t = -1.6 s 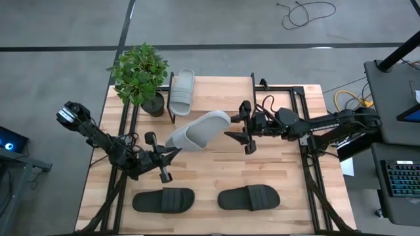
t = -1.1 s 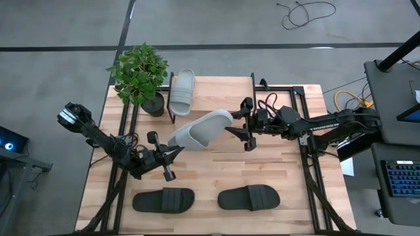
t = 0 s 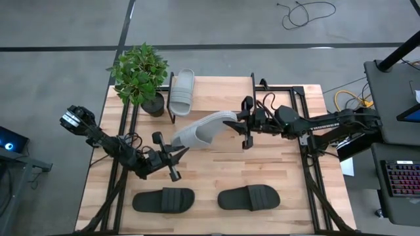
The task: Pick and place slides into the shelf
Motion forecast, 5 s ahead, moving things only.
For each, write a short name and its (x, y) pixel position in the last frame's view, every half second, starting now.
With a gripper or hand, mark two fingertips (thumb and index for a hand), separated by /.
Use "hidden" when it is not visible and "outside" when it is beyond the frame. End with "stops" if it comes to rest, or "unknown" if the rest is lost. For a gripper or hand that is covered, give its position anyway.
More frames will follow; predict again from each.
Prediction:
light gray slide sandal: (203, 130) (205, 115) (206, 99) (206, 91) stops
human hand: outside outside outside outside outside (232, 222)/(236, 229) (232, 221)/(235, 229) (236, 218)/(238, 226) (238, 216)/(239, 225) outside outside
robot's left gripper: (188, 147)/(189, 147) (180, 135)/(187, 147) (171, 133)/(179, 147) (169, 130)/(178, 144) (165, 125)/(174, 139) stops
robot's right gripper: (223, 119)/(223, 117) (223, 107)/(223, 105) (223, 84)/(224, 82) (213, 70)/(213, 70) (211, 68)/(212, 68) (210, 73)/(210, 72) (210, 71)/(212, 69) (214, 64)/(218, 60) (221, 71)/(223, 67) (219, 81)/(219, 81) (218, 86)/(218, 86)

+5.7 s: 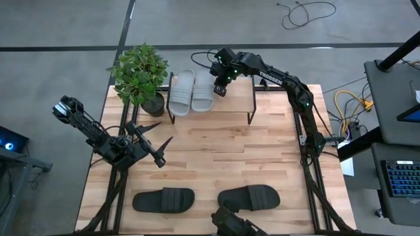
robot's left gripper: (162, 123)/(172, 136) (162, 123)/(172, 136) (162, 123)/(172, 136) (162, 123)/(172, 136) (162, 123)/(173, 137) (163, 124)/(173, 137) (166, 127)/(176, 141) (173, 140)/(181, 155) (177, 148)/(185, 163) (177, 152)/(185, 167) (177, 151)/(184, 167)
robot's right gripper: (214, 84)/(214, 84) (214, 85)/(214, 85) (224, 82)/(224, 81) (227, 115)/(227, 115) (240, 129)/(240, 129) (242, 132)/(242, 132) (240, 134)/(240, 134) (254, 142)/(254, 142) (264, 161)/(264, 161) (263, 185)/(263, 184) (261, 213)/(261, 206)

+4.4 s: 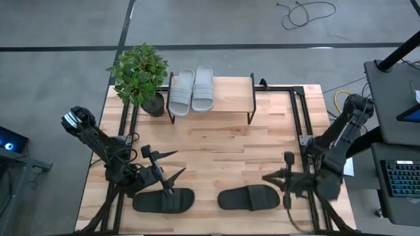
black slide sandal: (249, 198) (249, 198) (249, 198) (249, 198) (249, 198) (248, 199) (245, 200) (239, 198) (233, 193) (230, 192) (229, 190)
robot's right gripper: (262, 178)/(262, 178) (262, 214)/(262, 209) (273, 197)/(274, 188) (275, 202)/(276, 195) (269, 200)/(270, 194) (267, 204)/(268, 198) (260, 211)/(261, 204) (252, 206)/(253, 200) (245, 201)/(245, 198) (244, 201)/(244, 198) (241, 200)/(241, 195)

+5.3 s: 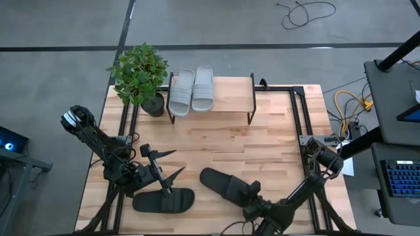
black slide sandal: (228, 187) (230, 188) (232, 190) (232, 186) (229, 180) (227, 174) (225, 176) (226, 177) (227, 172) (229, 158) (231, 147)
robot's left gripper: (177, 151)/(184, 167) (177, 152)/(184, 167) (184, 169)/(184, 187) (191, 171)/(189, 188) (194, 171)/(194, 187) (198, 165)/(199, 181) (201, 168)/(200, 184) (201, 175)/(201, 177) (203, 173)/(203, 175) (203, 166)/(203, 168) (208, 157)/(209, 159)
robot's right gripper: (238, 194)/(238, 190) (238, 193)/(238, 193) (247, 187)/(247, 187) (254, 186)/(254, 186) (255, 174)/(255, 174) (247, 166)/(247, 166) (245, 167)/(245, 167) (245, 167)/(245, 167) (247, 158)/(247, 156) (258, 138)/(260, 134) (267, 130)/(268, 126)

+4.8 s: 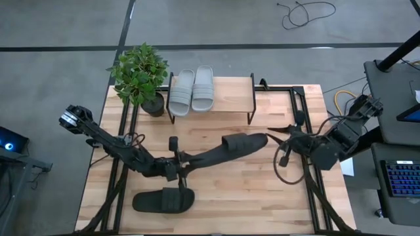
black slide sandal: (229, 150) (234, 143) (230, 127) (226, 112) (226, 101) (228, 97) (227, 97) (226, 98) (228, 99) stops
robot's left gripper: (204, 161)/(204, 163) (214, 148)/(215, 150) (210, 134)/(211, 136) (215, 126)/(216, 127) (221, 119)/(223, 120) (227, 115)/(228, 116) (226, 114)/(227, 114) (226, 112)/(227, 114) (226, 112)/(229, 116) (228, 113)/(231, 117) (228, 116)/(231, 121)
robot's right gripper: (266, 132)/(267, 129) (269, 127)/(270, 124) (276, 120)/(277, 118) (279, 116)/(281, 113) (279, 117)/(281, 114) (278, 118)/(280, 114) (278, 118)/(280, 115) (278, 118)/(279, 115) (278, 118)/(280, 115) (276, 121)/(278, 117) (275, 123)/(277, 120)

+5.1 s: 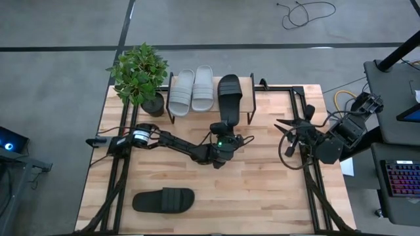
robot's left gripper: (227, 115)/(231, 121) (223, 117)/(227, 123) (225, 130)/(230, 136) (211, 137)/(220, 146) (193, 145)/(194, 146) (191, 149)/(191, 150) (188, 146)/(188, 146) stops
robot's right gripper: (274, 124)/(276, 121) (274, 124)/(276, 121) (274, 124)/(276, 120) (274, 123)/(276, 120) (274, 110)/(276, 107) (255, 103)/(255, 103) (251, 88)/(251, 88) (244, 88)/(244, 88) (240, 92)/(240, 92) (238, 90)/(238, 90) (242, 97)/(242, 97)

